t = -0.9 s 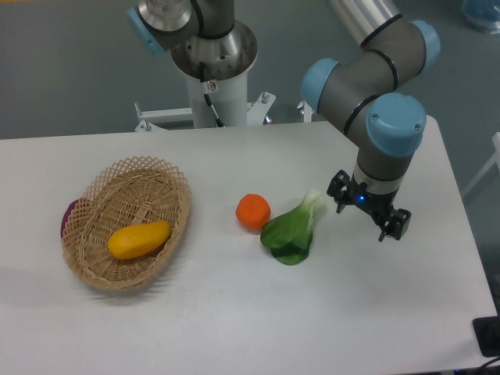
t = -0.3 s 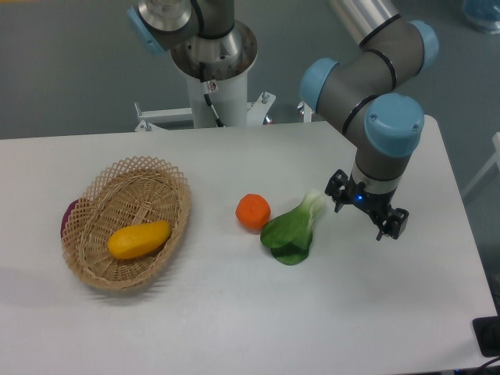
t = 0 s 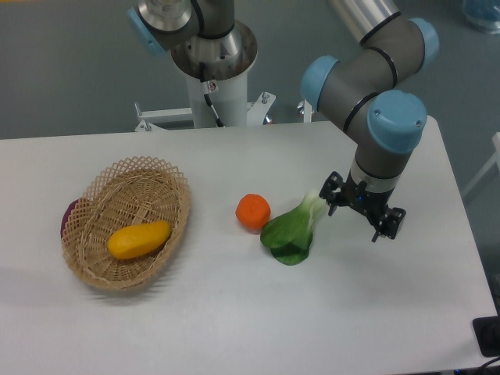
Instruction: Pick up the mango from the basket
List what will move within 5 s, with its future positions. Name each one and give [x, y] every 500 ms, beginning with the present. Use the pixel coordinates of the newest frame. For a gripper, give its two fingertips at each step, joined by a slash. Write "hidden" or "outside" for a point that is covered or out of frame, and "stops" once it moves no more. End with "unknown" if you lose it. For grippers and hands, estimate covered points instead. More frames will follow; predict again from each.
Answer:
yellow mango: [138, 239] [138, 239] [138, 239] [138, 239] [138, 239] [138, 239] [138, 239] [138, 239] [134, 237] [141, 239] [179, 253]
gripper: [377, 235]/[337, 211] [345, 248]/[305, 226] [288, 265]/[248, 243] [205, 272]/[170, 244] [154, 256]/[127, 224] [147, 251]/[122, 220] [143, 258]/[118, 227] [139, 257]/[120, 237] [130, 251]/[120, 241] [138, 253]/[127, 244] [176, 270]/[162, 261]

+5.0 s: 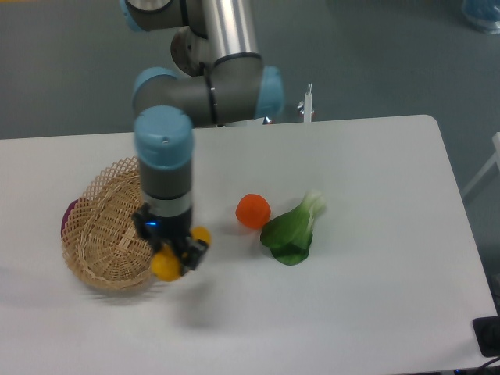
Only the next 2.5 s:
yellow mango: [179, 253] [240, 246] [302, 238] [332, 232] [353, 230] [359, 232]
gripper: [176, 270]/[162, 261] [240, 263]/[225, 255] [307, 252]/[291, 245] [338, 238]/[323, 229] [357, 243]/[342, 234] [359, 245]/[344, 235]

